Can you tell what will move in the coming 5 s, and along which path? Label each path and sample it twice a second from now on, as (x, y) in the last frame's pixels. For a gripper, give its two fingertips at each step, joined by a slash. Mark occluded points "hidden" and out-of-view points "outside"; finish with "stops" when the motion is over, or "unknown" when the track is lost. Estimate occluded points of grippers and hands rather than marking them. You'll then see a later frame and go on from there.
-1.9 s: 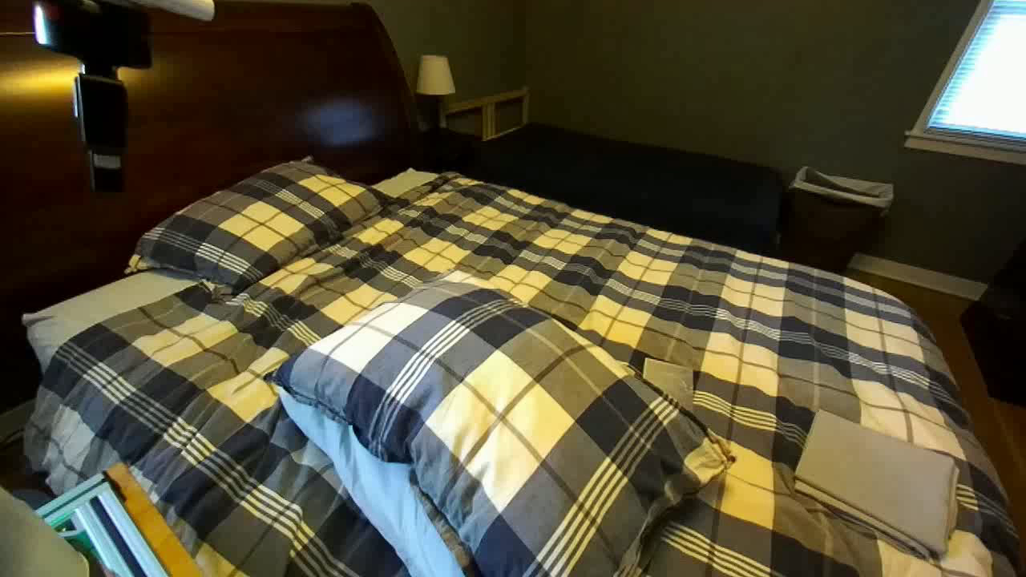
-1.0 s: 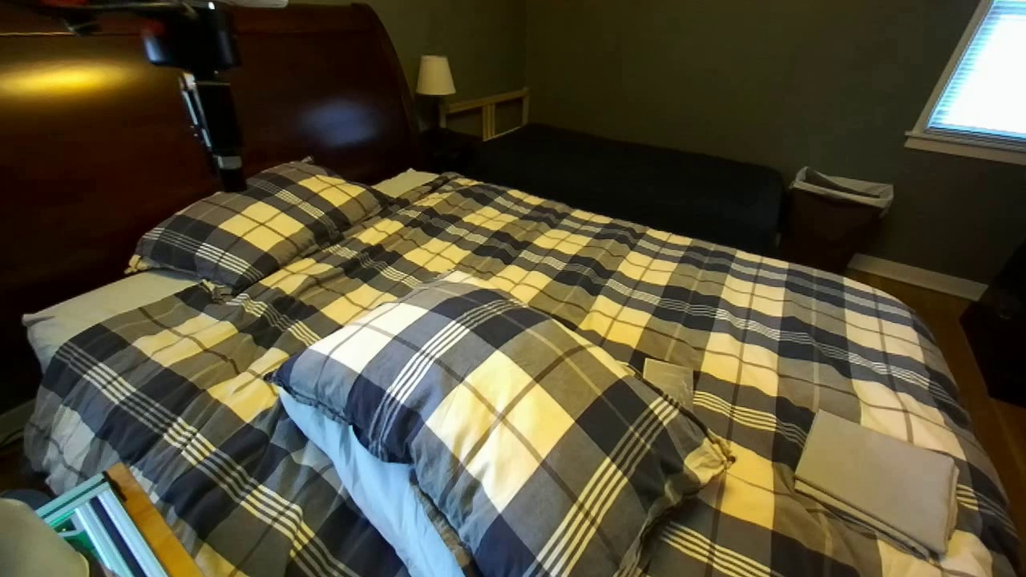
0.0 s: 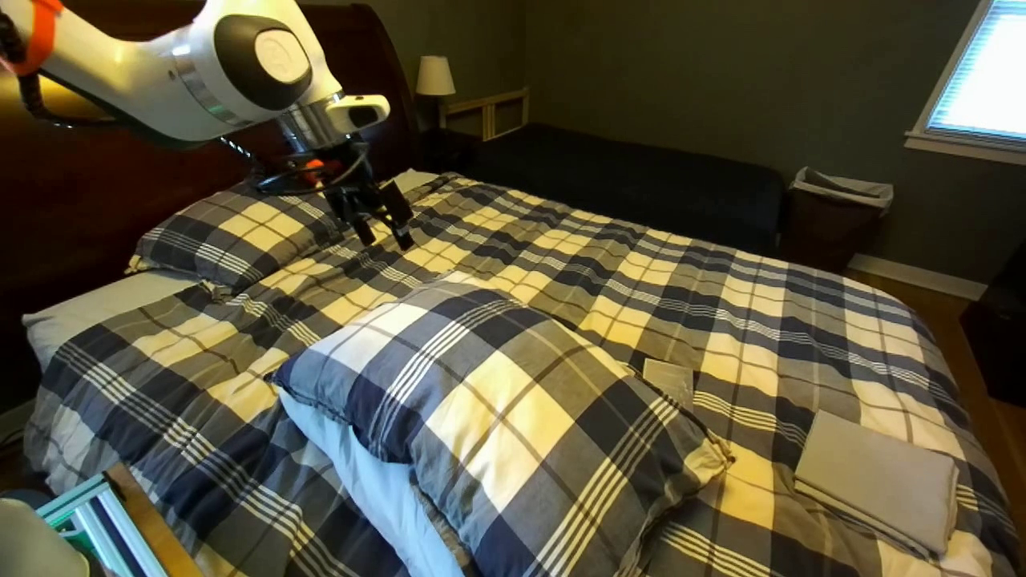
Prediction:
plaid pillow: (507, 417) (507, 417) (507, 417) (507, 417) (507, 417) (507, 420) (507, 423) (506, 421) (501, 409) (495, 398) (492, 392)
gripper: (410, 246)/(375, 244) (413, 287)/(379, 281) (443, 315)/(412, 303) (475, 325)/(452, 300) (467, 356)/(454, 325) (466, 373)/(455, 341) (460, 369)/(456, 355) (456, 352)/(455, 350) (454, 337)/(454, 335) (480, 317)/(480, 315) (490, 302)/(489, 301)

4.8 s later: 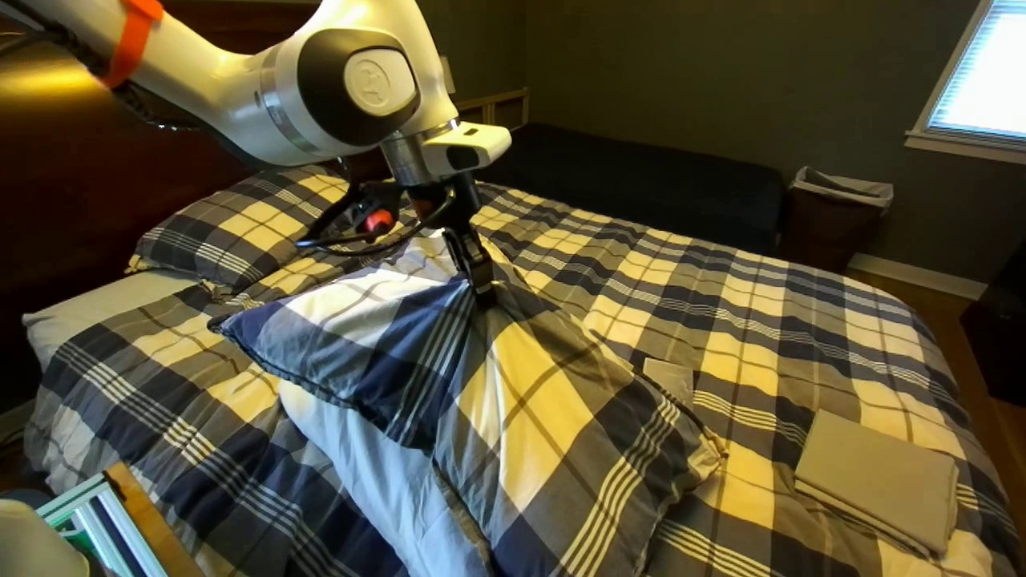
plaid pillow: (492, 391) (491, 394) (506, 400) (543, 409) (583, 404) (612, 399) (619, 417) (627, 435) (647, 464) (686, 485) (734, 488)
gripper: (490, 305)/(489, 304) (490, 303)/(489, 301) (518, 314)/(517, 313) (576, 296)/(575, 295) (632, 278)/(631, 277) (692, 278)/(690, 277) (743, 304)/(741, 303) (731, 312)/(729, 312) (737, 362)/(735, 361) (811, 388)/(808, 386) (869, 368)/(865, 367)

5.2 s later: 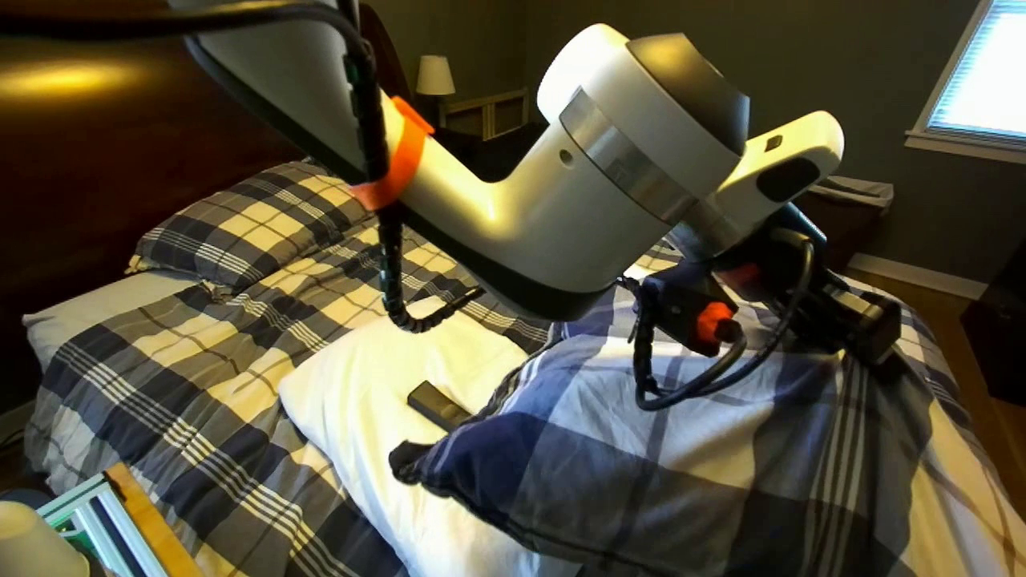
plaid pillow: (753, 489) (768, 498) (789, 515) (794, 520) (795, 533) (798, 546) (790, 551) (751, 543) stops
gripper: (897, 374)/(893, 373) (973, 423)/(968, 421) outside outside outside outside outside outside outside/(1023, 441) outside/(932, 420) (831, 438)/(769, 389)

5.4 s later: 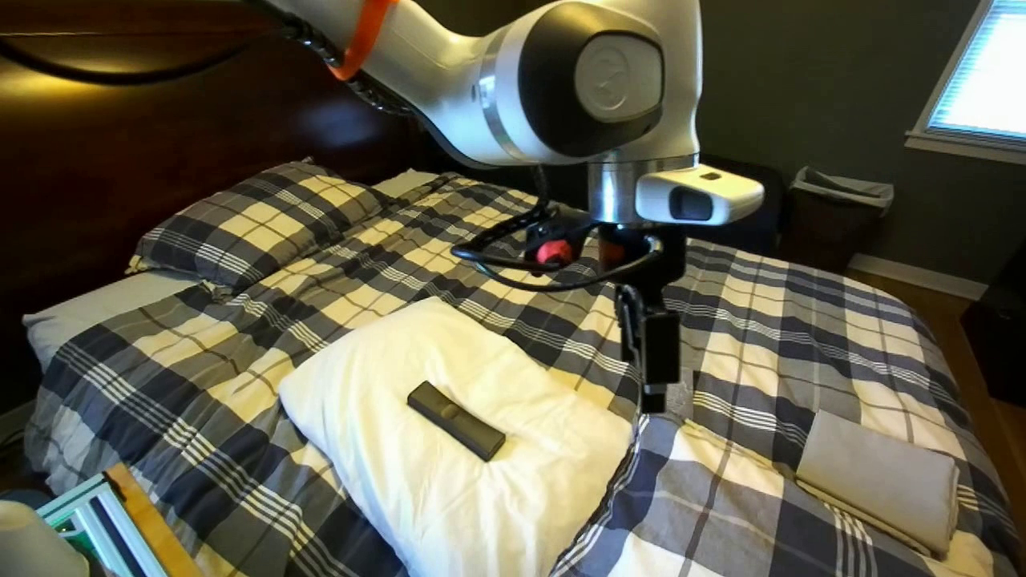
gripper: (657, 412)/(635, 364) (583, 400)/(571, 355) (568, 404)/(567, 359) (476, 408)/(491, 362) (434, 401)/(453, 353) (420, 419)/(441, 375) (429, 426)/(452, 384) (436, 425)/(460, 387) (437, 432)/(460, 396) (445, 429)/(458, 408) (446, 429)/(460, 408)

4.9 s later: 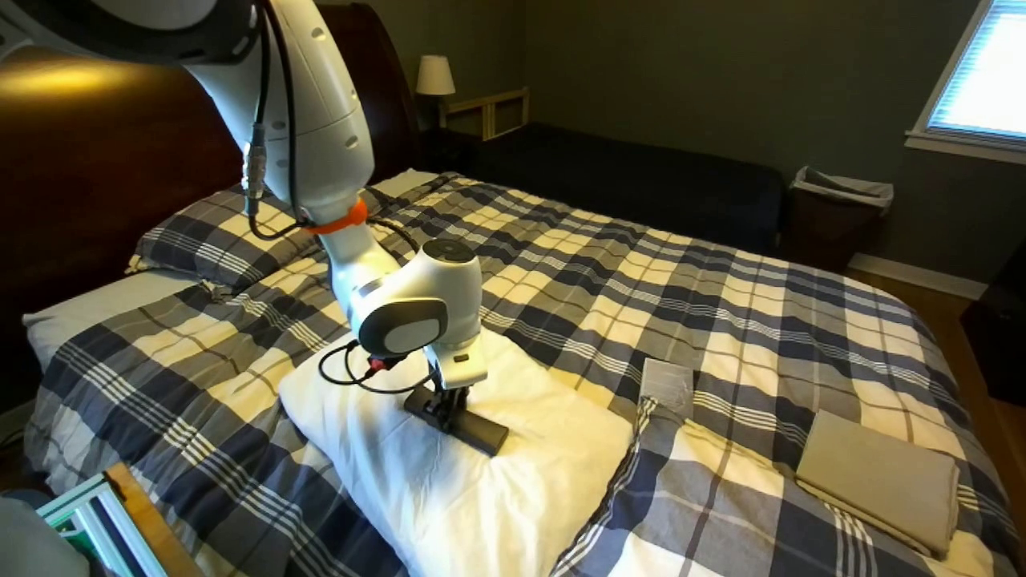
black remote control: (457, 420) (465, 420) (472, 425) (476, 434) (481, 446) (487, 438) (506, 409) (533, 365) (543, 348) (552, 341) (561, 327)
gripper: (446, 429)/(460, 408) (454, 428)/(468, 407) (464, 434)/(478, 412) (464, 443)/(480, 420) (471, 451)/(487, 426) (477, 441)/(493, 416) (498, 412)/(509, 388) (533, 362)/(539, 339) (543, 344)/(548, 322) (545, 342)/(549, 320) (559, 324)/(562, 304)

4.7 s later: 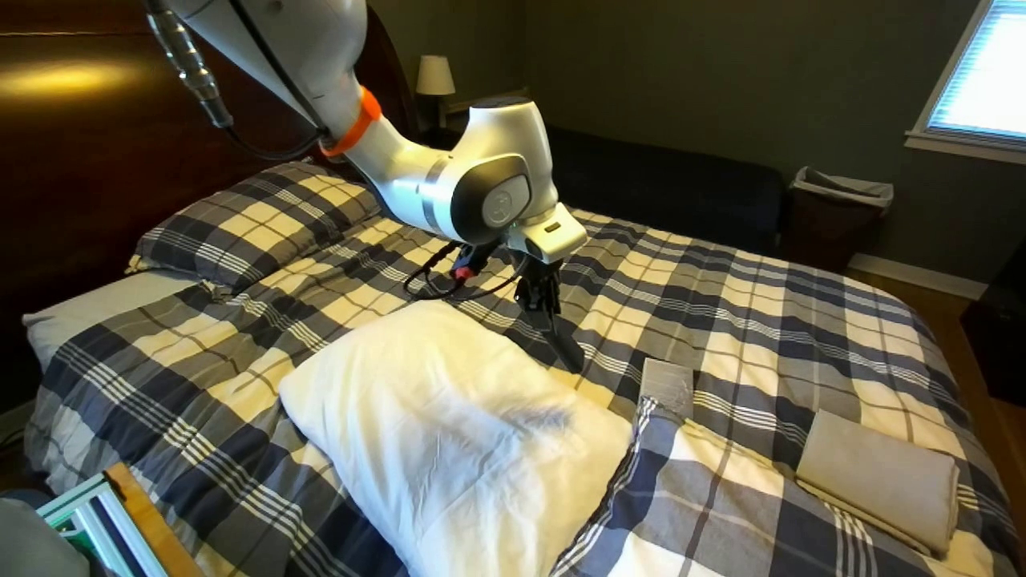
black remote control: (556, 337) (564, 322) (571, 326) (578, 334) (564, 348) (550, 357) (550, 357) (550, 357) (550, 357) hidden hidden
gripper: (551, 336)/(555, 315) (560, 320)/(563, 301) (567, 323)/(570, 306) (576, 334)/(579, 318) (574, 345)/(578, 330) (578, 340)/(587, 313) (639, 342)/(646, 313) (707, 386)/(707, 351) (744, 454)/(741, 414) (766, 519)/(758, 472) (766, 570)/(754, 520)

